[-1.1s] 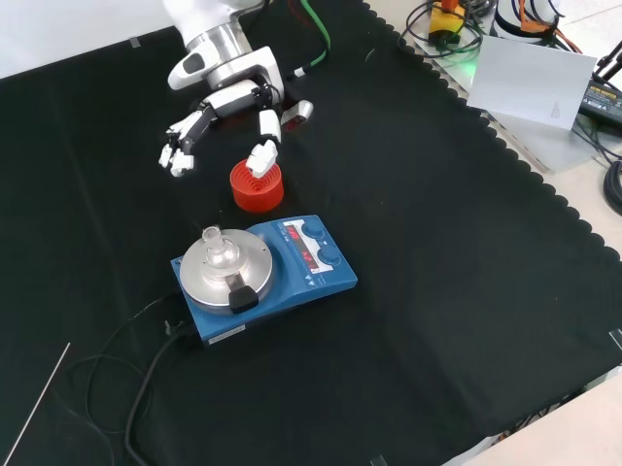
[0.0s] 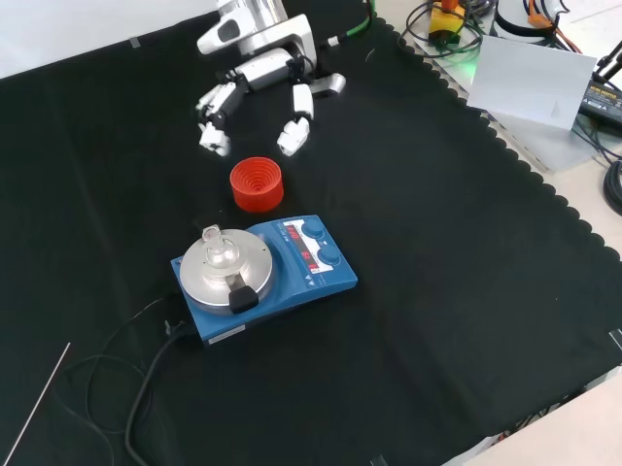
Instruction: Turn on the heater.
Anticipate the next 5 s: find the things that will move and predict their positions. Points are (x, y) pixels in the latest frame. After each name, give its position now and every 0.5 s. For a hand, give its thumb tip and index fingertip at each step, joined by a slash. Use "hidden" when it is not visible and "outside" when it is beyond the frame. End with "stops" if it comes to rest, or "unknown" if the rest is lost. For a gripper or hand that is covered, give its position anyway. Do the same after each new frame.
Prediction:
white robot hand: (286, 150)/(223, 151) (281, 146)/(224, 148) (282, 143)/(237, 156) (290, 147)/(249, 175) (305, 150)/(262, 191) (321, 148)/(284, 196) (335, 144)/(301, 193) (348, 144)/(314, 193) (359, 145)/(327, 194) (371, 146)/(339, 195) (373, 159)/(343, 211)

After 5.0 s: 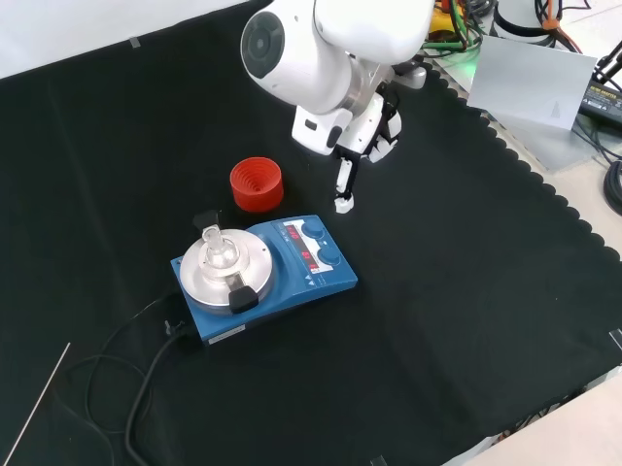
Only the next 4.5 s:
white robot hand: (373, 159)/(343, 211) (370, 171)/(342, 222) (371, 185)/(342, 237) (371, 186)/(342, 238) (365, 190)/(336, 241) (357, 195)/(330, 245) (351, 199)/(325, 249) (349, 201)/(323, 250) stops

